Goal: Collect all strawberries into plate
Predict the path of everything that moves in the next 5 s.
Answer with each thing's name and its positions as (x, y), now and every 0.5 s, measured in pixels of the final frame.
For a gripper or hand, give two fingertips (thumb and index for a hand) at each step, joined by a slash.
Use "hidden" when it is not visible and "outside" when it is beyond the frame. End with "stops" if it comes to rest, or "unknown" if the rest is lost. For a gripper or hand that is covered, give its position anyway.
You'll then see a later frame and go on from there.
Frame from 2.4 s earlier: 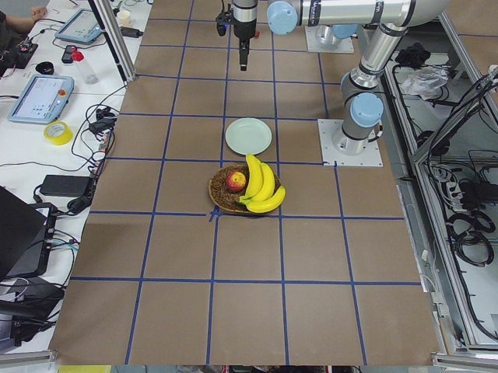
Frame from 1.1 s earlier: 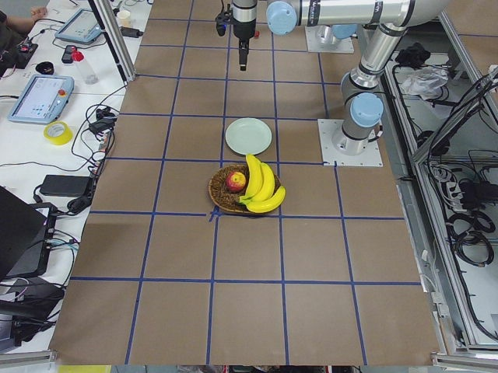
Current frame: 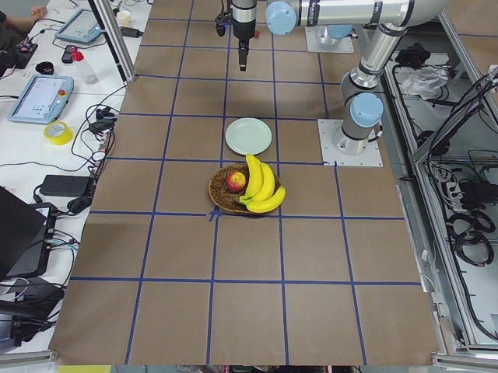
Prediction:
robot's right gripper: (235, 20)/(238, 9) (240, 37)/(243, 26) (246, 47)/(246, 37) (244, 45)/(245, 38) (243, 45)/(244, 38) (243, 44)/(243, 41) (240, 45)/(241, 41) (238, 58)/(240, 55) (231, 75)/(233, 72) (231, 87)/(233, 84) (228, 84)/(234, 75)

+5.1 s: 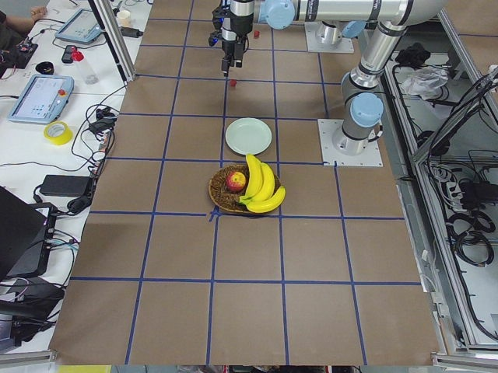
small red strawberry: hidden hidden hidden hidden hidden hidden hidden hidden hidden (248, 73) (247, 84)
robot's right gripper: (226, 77)/(232, 68) (228, 49)/(233, 39) (232, 29)/(234, 20) (237, 31)/(238, 22) (240, 35)/(241, 28) (241, 35)/(241, 30) (239, 33)/(239, 30) (238, 45)/(239, 41) (245, 63)/(247, 59) (248, 77)/(252, 74) (246, 87)/(250, 85)

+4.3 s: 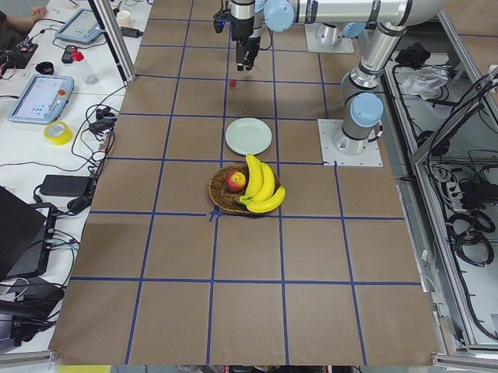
small red strawberry: (248, 68) (248, 80) (245, 88) (243, 91) stops
robot's right gripper: (248, 72)/(251, 68) (248, 84)/(252, 81) (244, 92)/(248, 90) (240, 95)/(245, 93) (237, 94)/(246, 89) (233, 76)/(243, 67) (238, 53)/(245, 42) (244, 45)/(246, 34) (248, 38)/(246, 28) (255, 40)/(253, 31) (257, 39)/(256, 31)

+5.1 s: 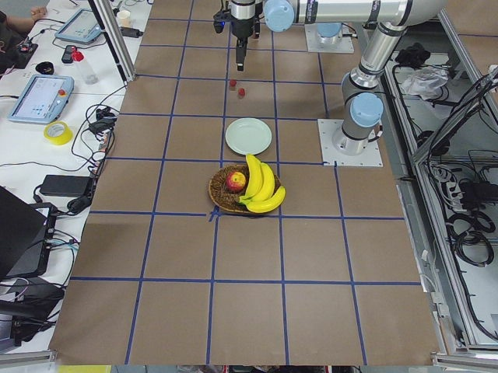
small red strawberry: (257, 34) (257, 34) (253, 41) (252, 57) (252, 75) (252, 90) (248, 98) stops
robot's right gripper: (257, 39)/(256, 32) (258, 39)/(258, 36) (254, 44)/(254, 41) (249, 60)/(251, 57) (252, 79)/(256, 76) (252, 93)/(256, 90) (248, 102)/(253, 100) (250, 104)/(255, 101) (246, 103)/(257, 96) (243, 90)/(254, 81) (235, 56)/(244, 46)

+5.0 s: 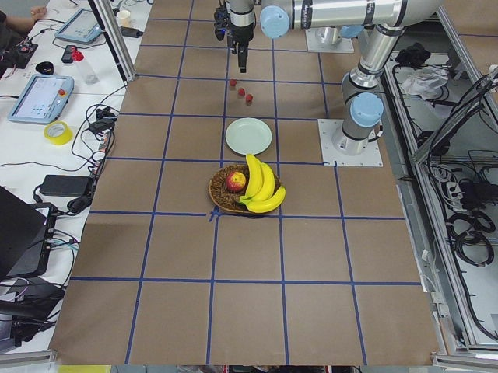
small red strawberry: (249, 98) (249, 98) (249, 98) (249, 98) (249, 98) (247, 96) (245, 93) (242, 106) (240, 121) (238, 136) (236, 141)
person's hand: (42, 16)/(46, 11) (42, 16)/(46, 11) (42, 16)/(46, 11) (42, 16)/(46, 11) (42, 16)/(47, 11) (38, 19)/(42, 15) (30, 26)/(34, 23) (30, 21)/(36, 20) (31, 17)/(38, 17) (32, 20)/(39, 16) (30, 24)/(36, 21)
robot's left gripper: (243, 73)/(245, 58) (242, 73)/(245, 58) (246, 86)/(252, 72) (249, 98)/(255, 84) (249, 101)/(254, 89) (248, 100)/(252, 93) (244, 96)/(246, 91) (242, 105)/(245, 101) (239, 125)/(243, 120) (238, 139)/(243, 134) (237, 141)/(245, 132)
robot's right gripper: (235, 55)/(244, 45) (232, 25)/(238, 16) (229, 4)/outside outside outside outside stops

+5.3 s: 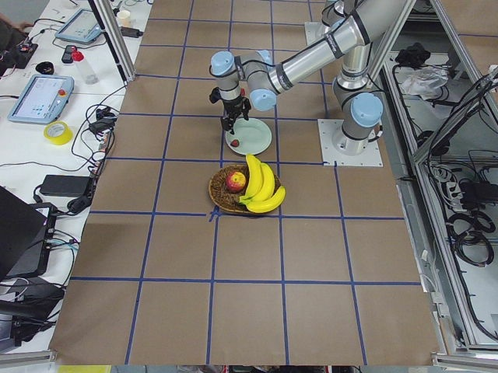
small red strawberry: (241, 92) (241, 92) (241, 92) (241, 92) (241, 92) (241, 94) (239, 104) (238, 113) (242, 123) (249, 133) (255, 143)
robot's left gripper: (233, 134)/(246, 121) (240, 110)/(246, 96) (243, 95)/(245, 81) (241, 96)/(243, 82) (239, 98)/(242, 85) (239, 94)/(241, 89) (234, 88)/(236, 84) (234, 109)/(237, 104) (239, 131)/(241, 125) (235, 130)/(240, 116) (236, 103)/(237, 87)

